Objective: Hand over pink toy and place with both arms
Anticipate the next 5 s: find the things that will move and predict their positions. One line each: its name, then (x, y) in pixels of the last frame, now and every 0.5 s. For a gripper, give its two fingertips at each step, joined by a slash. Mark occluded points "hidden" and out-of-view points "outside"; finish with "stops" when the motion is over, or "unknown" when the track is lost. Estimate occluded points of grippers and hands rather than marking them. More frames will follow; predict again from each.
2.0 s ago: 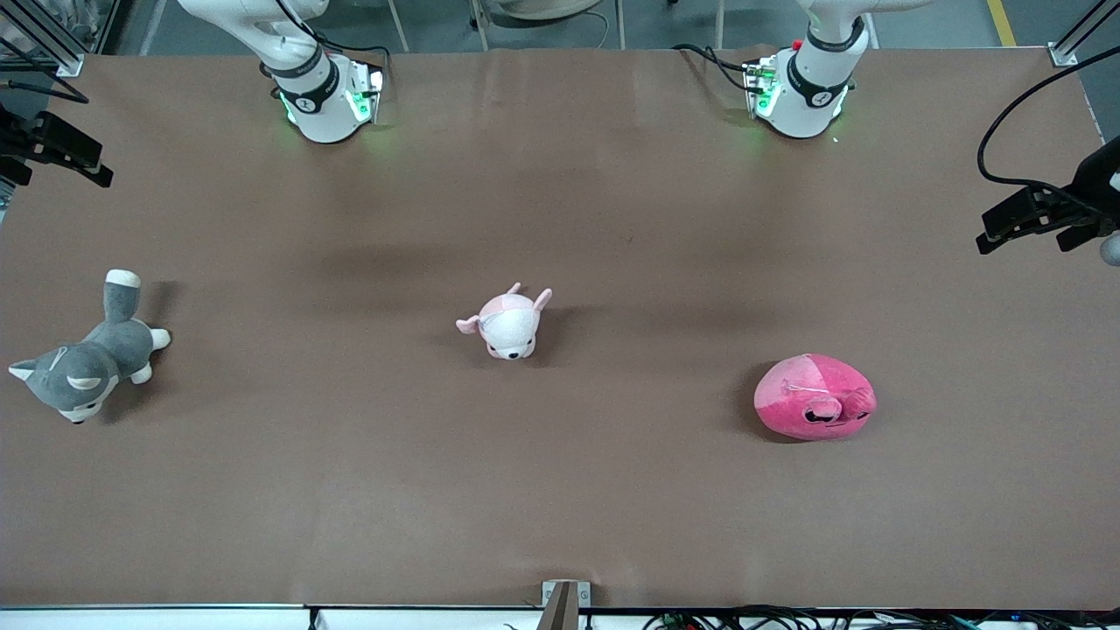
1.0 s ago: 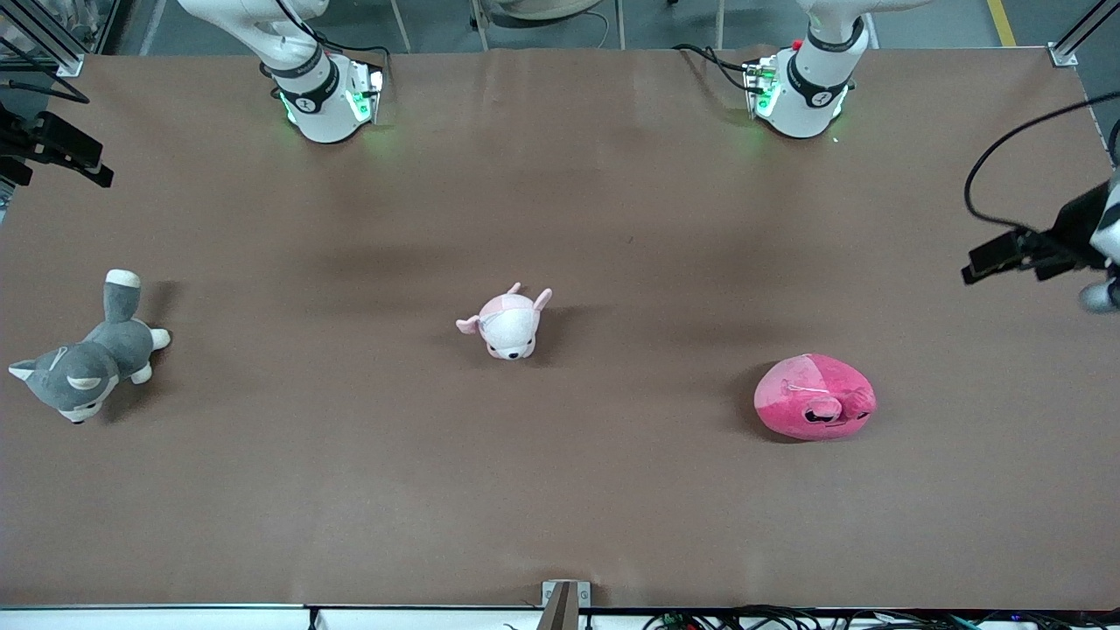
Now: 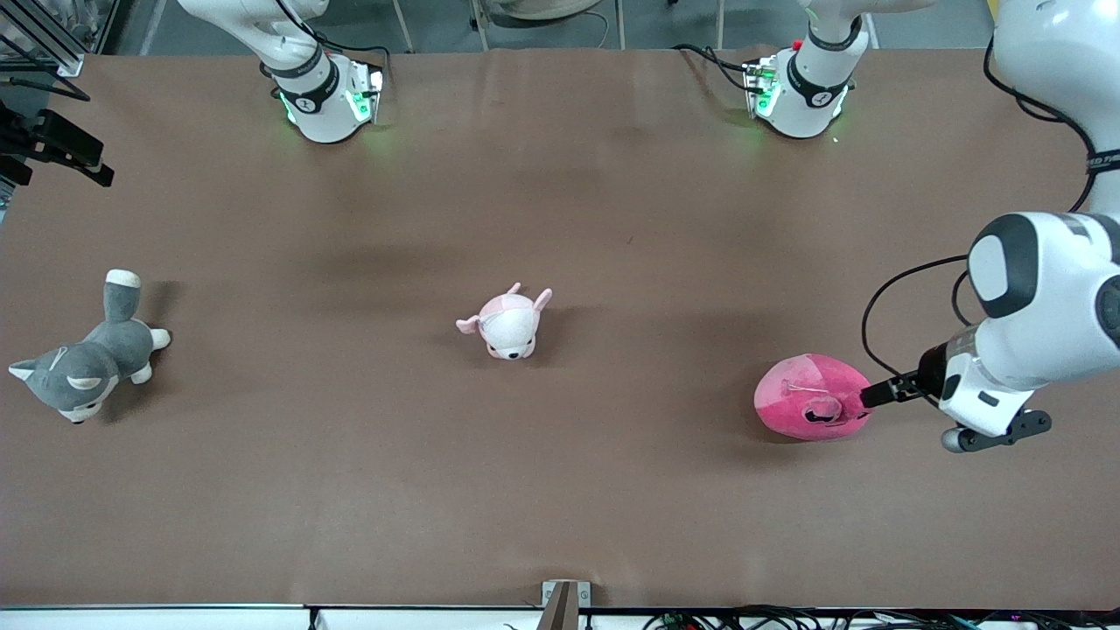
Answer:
bright pink round plush toy: (814, 397) (814, 397) (814, 397) (812, 394) (790, 365) (769, 336) (622, 261) (557, 235) stops
robot's left gripper: (868, 401)/(919, 387) (851, 408)/(900, 394) (845, 407)/(888, 395) (854, 407)/(865, 403) (853, 405)/(859, 403) (811, 327)/(817, 324) (646, 236)/(654, 234) (573, 205)/(581, 203) (559, 204)/(567, 203) stops
robot's right gripper: (32, 179)/(108, 180) (23, 178)/(100, 180) (26, 224)/(99, 228) (72, 269)/(138, 274) (146, 254)/(201, 278) (298, 228)/(345, 264) (396, 208)/(430, 254) (454, 184)/(479, 233) (494, 176)/(518, 221) (506, 187)/(522, 216) (518, 204)/(522, 210)

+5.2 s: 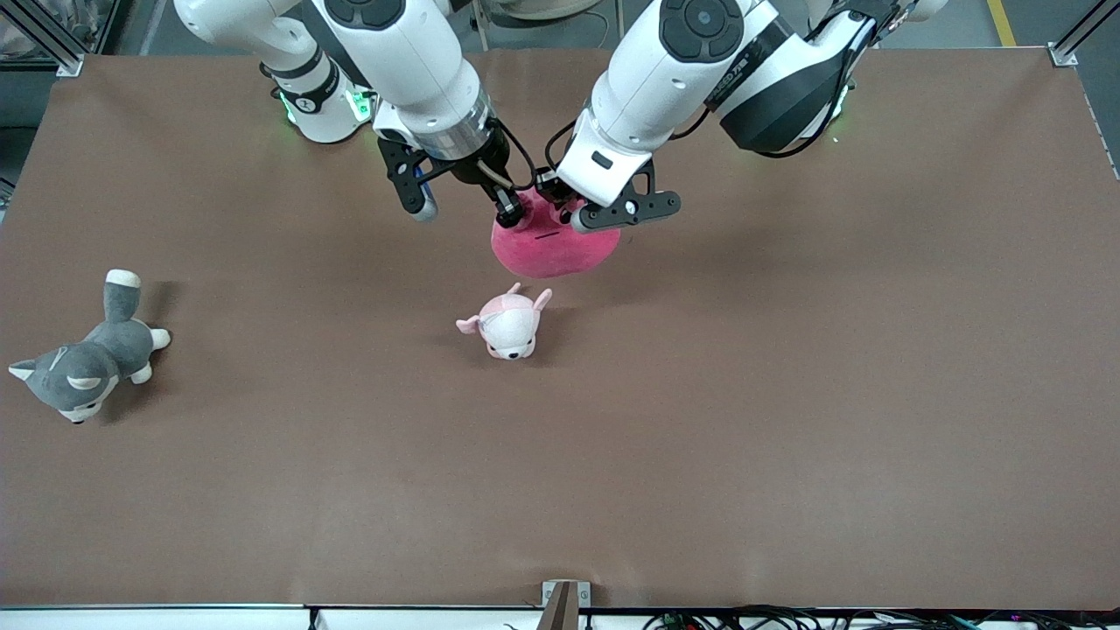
bright pink round plush toy: (555, 233) (449, 254) (344, 284) (303, 305) (306, 310) stops
robot's left gripper: (557, 203)/(564, 202) (545, 203)/(573, 199) (599, 205)/(664, 198) (769, 186)/(841, 182) (922, 215)/(996, 212) (950, 220)/(1026, 219) (955, 222)/(1029, 220) (961, 225)/(1036, 222) (970, 230)/(1043, 225) stops
robot's right gripper: (515, 207)/(518, 213) (451, 225)/(454, 231) (301, 260)/(303, 265) (260, 288)/(262, 293) (268, 297)/(274, 310) (213, 300)/(248, 330) (109, 301)/(169, 309) (67, 283)/(134, 285) (59, 283)/(126, 286) (73, 264)/(139, 266) (63, 231)/(131, 232)

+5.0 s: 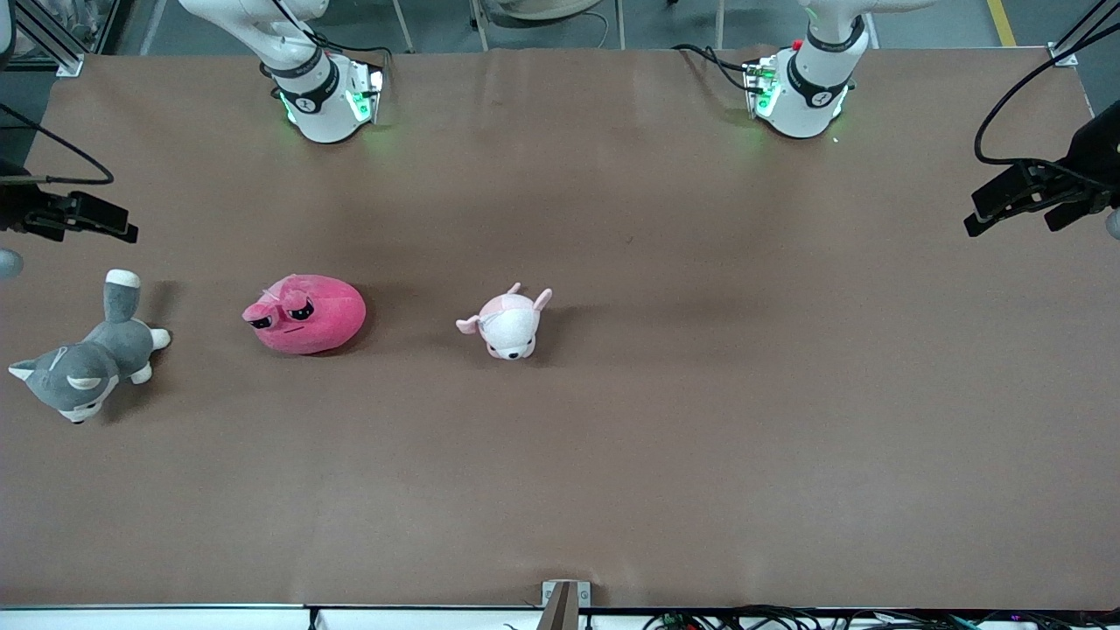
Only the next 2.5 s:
robot's right gripper: (64, 233)/(132, 234) (59, 206)/(130, 206) (44, 189)/(117, 189) stops

